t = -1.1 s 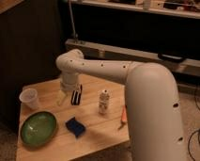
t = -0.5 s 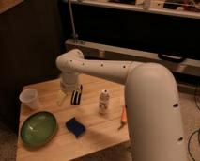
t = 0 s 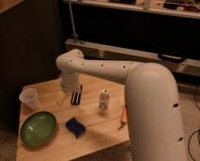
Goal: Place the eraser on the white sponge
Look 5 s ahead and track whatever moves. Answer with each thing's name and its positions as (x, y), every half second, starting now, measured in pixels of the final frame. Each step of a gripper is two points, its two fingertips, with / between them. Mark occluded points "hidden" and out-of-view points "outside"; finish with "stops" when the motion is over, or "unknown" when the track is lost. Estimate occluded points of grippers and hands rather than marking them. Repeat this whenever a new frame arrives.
robot's right gripper: (76, 94)/(60, 106) (76, 94)/(60, 106) (76, 92)/(59, 105) (78, 91)/(60, 103) (83, 90)/(65, 100) (84, 87)/(66, 96) (86, 87)/(69, 95) (86, 89)/(69, 96) (85, 92)/(69, 98) (81, 95)/(72, 99) (78, 94)/(76, 95)

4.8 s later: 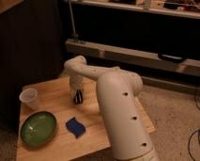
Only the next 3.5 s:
black eraser with white stripes: (78, 94) (76, 101) (73, 107) (73, 114) (74, 122) (74, 125) stops
robot's right gripper: (78, 96)/(75, 97) (76, 94)/(74, 95) (70, 106)/(68, 107) (74, 117)/(72, 118) (73, 124)/(71, 126) (74, 128)/(72, 129) (79, 124)/(67, 132) (83, 119)/(65, 132)

